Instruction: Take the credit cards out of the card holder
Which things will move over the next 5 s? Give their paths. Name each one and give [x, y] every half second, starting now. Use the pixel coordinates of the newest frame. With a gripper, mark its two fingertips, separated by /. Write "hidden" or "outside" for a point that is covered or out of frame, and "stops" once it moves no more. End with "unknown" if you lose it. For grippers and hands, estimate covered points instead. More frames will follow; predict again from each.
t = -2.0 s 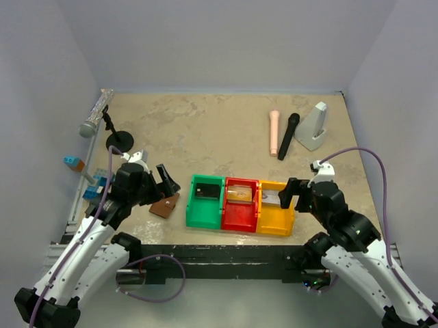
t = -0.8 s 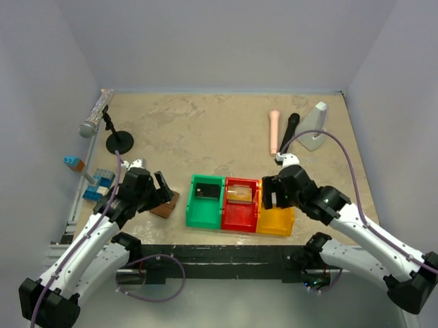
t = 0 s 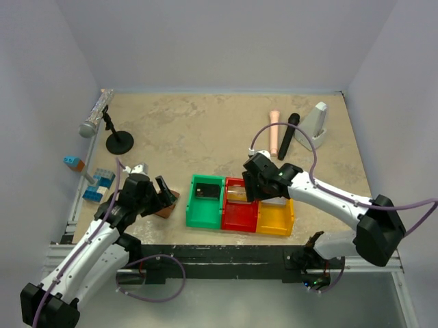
green, red and yellow bin tray: [240, 205] [239, 205] [242, 199] [241, 197] [239, 197] [238, 198] [237, 198] [236, 198] [235, 196] [233, 189] [227, 171]
robot's left gripper: [158, 206]/[176, 198] [159, 207]/[176, 200] [157, 206]/[174, 198] [153, 201]/[170, 193] [153, 202]/[170, 194] [153, 204]/[170, 196] [154, 205]/[170, 196] [154, 206]/[171, 198] [154, 206]/[170, 197] [152, 206]/[169, 198] [149, 200]/[166, 191]
robot's right gripper: [250, 197]/[266, 194] [252, 199]/[260, 197] [252, 189]/[258, 188] [251, 178]/[258, 178] [250, 187]/[256, 187] [244, 189]/[255, 188] [248, 200]/[261, 198] [249, 208]/[256, 207] [251, 207]/[257, 206] [246, 196]/[252, 194] [240, 168]/[246, 168]

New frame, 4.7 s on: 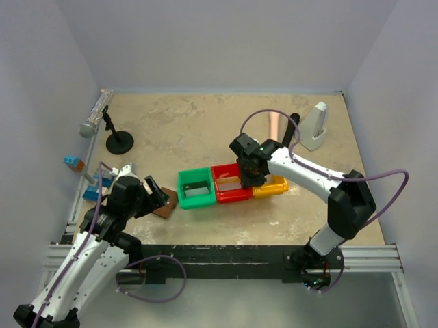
green, red and yellow bin tray: [232, 183] [222, 160] [217, 140] [221, 129] [223, 130] [222, 136] stops
brown leather card holder: [164, 204] [164, 204] [164, 204] [164, 204] [164, 204] [164, 204] [164, 204] [164, 204] [164, 204] [171, 201] [189, 195]
robot's left gripper: [151, 205]/[168, 197] [148, 198]/[165, 189] [149, 198]/[166, 189] [153, 200]/[170, 191] [158, 202]/[174, 193] [158, 201]/[175, 191] [154, 201]/[173, 191] [146, 199]/[166, 186] [148, 201]/[167, 189] [153, 205]/[171, 194] [183, 203]/[193, 196]
robot's right gripper: [246, 187]/[252, 186] [237, 159]/[243, 159] [230, 145]/[235, 145] [235, 133]/[240, 134] [236, 137]/[242, 137] [229, 147]/[239, 148] [233, 153]/[246, 154] [234, 164]/[256, 158] [232, 200]/[252, 194] [231, 206]/[249, 202] [235, 213]/[253, 210]

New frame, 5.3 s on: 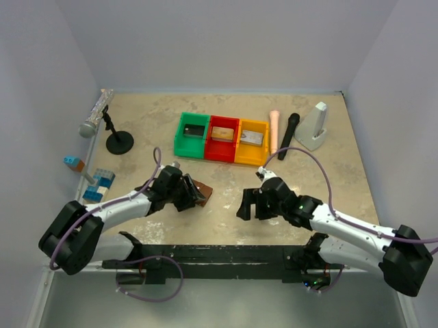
brown leather card holder: [196, 192] [196, 192] [196, 192] [196, 192] [196, 193] [195, 194] [199, 194] [210, 194] [211, 190] [206, 190] [206, 189]
robot's left gripper: [194, 205]/[205, 198] [174, 207]/[185, 200] [171, 202]/[181, 194] [174, 199]/[184, 191] [176, 197]/[185, 190] [177, 196]/[186, 190] [176, 198]/[186, 190] [178, 198]/[190, 188] [187, 186]/[193, 179] [193, 183]/[196, 179] [197, 184]/[199, 182]
robot's right gripper: [237, 214]/[255, 212] [217, 189]/[234, 186] [203, 184]/[218, 180] [202, 188]/[215, 185] [203, 193]/[212, 191] [207, 194]/[209, 194] [211, 197]/[211, 197] [220, 194]/[220, 194] [223, 190]/[223, 190] [219, 190]/[219, 190] [217, 188]/[217, 188]

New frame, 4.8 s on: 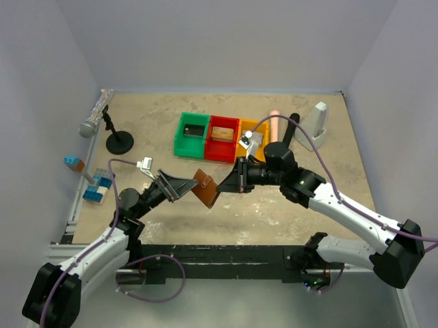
robot's right gripper: [217, 188]/[217, 188] [217, 188]/[217, 188] [218, 188]/[218, 188] [225, 192]/[237, 187] [226, 183]/[243, 172] [217, 185]/[232, 174] [207, 192]/[220, 181] [207, 190]/[217, 182] [208, 189]/[215, 183] [209, 187]/[211, 186] [210, 188]/[210, 188]

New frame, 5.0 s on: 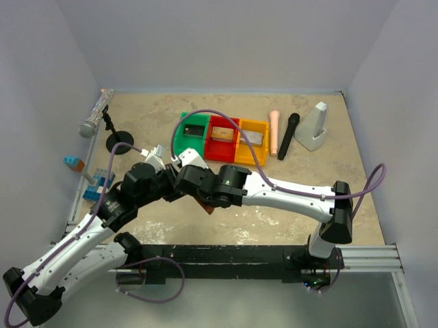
brown leather card holder: [207, 195] [205, 194] [212, 204] [218, 214] [224, 223] [222, 226] stops
robot's left gripper: [196, 187]/[198, 186] [194, 186]/[196, 185] [194, 185]/[196, 184] [209, 198]/[210, 199] [213, 211]/[212, 214] [213, 214]/[212, 216] [212, 215]/[210, 218] stops
robot's right gripper: [210, 188]/[210, 188] [217, 186]/[217, 186] [226, 187]/[235, 181] [230, 208]/[240, 195] [235, 216]/[243, 200] [231, 215]/[237, 201] [226, 214]/[231, 203] [226, 214]/[232, 202] [228, 214]/[235, 200] [225, 215]/[232, 202] [223, 217]/[229, 203]

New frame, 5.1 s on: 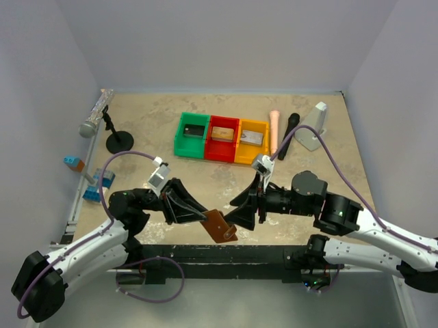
brown leather card holder: [219, 226] [219, 223] [219, 222] [222, 217] [240, 196] [243, 192] [241, 193] [241, 192] [234, 194] [233, 195] [230, 197]
robot's left gripper: [209, 213]/[208, 216] [209, 209]/[208, 212] [210, 207]/[208, 210] [210, 204]/[209, 207] [201, 177]/[204, 188] [218, 187]/[229, 192] [223, 184]/[237, 189] [225, 184]/[237, 187] [217, 182]/[224, 183] [210, 183]/[223, 185] [224, 187]/[229, 189]
robot's right gripper: [222, 217]/[229, 203] [222, 218]/[229, 202] [219, 220]/[222, 211] [221, 217]/[221, 216] [242, 193]/[243, 193] [247, 188]/[247, 188] [241, 191]/[242, 190] [241, 190]/[242, 189] [241, 191]/[242, 190] [245, 193]/[245, 192] [241, 194]/[242, 194]

